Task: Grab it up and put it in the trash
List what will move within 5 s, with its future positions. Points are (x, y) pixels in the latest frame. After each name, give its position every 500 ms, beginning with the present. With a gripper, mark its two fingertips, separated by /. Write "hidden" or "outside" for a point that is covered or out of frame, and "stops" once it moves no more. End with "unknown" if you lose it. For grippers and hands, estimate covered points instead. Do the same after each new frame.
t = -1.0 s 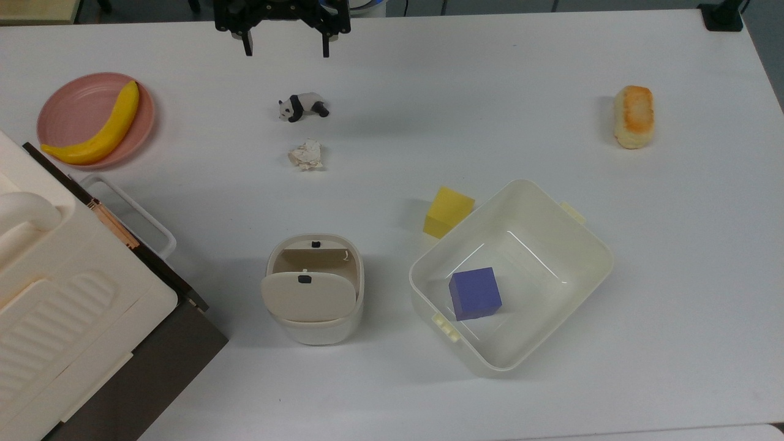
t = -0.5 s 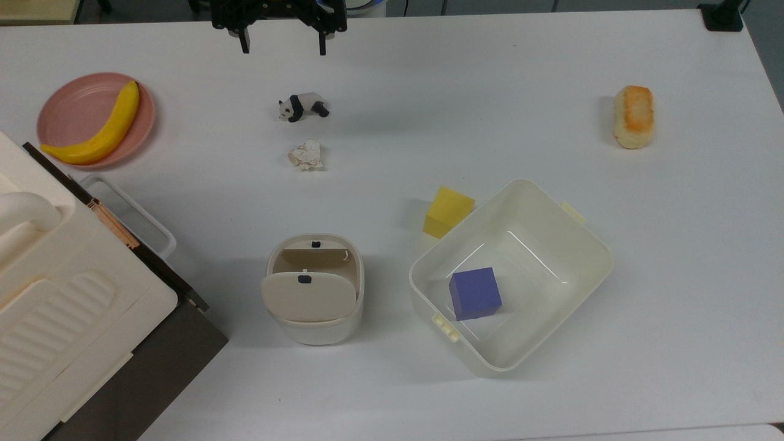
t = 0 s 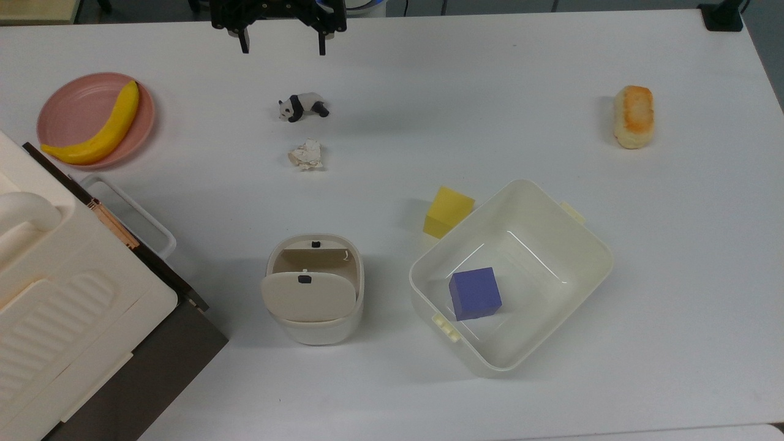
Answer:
crumpled white paper: (306, 156) (306, 156) (306, 156) (306, 156) hidden hidden (315, 141) (315, 141) (315, 145) (307, 157) (299, 180)
gripper: (250, 48)/(319, 49) (254, 26)/(321, 28) (280, 73)/(339, 71) (298, 132)/(350, 129) (306, 162)/(346, 159) (315, 164)/(329, 163) (295, 146)/(344, 143) (298, 137)/(331, 134) (308, 141)/(317, 140) (298, 153)/(307, 153) (292, 176)/(302, 176)

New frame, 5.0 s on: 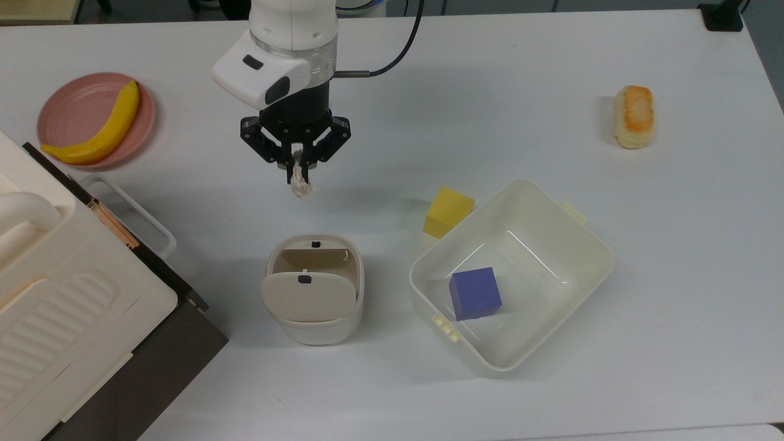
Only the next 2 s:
crumpled white paper: (299, 179) (305, 220) (310, 260) hidden hidden
gripper: (292, 175)/(302, 175) (296, 223)/(311, 223) (291, 259)/(326, 259) (274, 226)/(341, 228) (261, 83)/(327, 88)

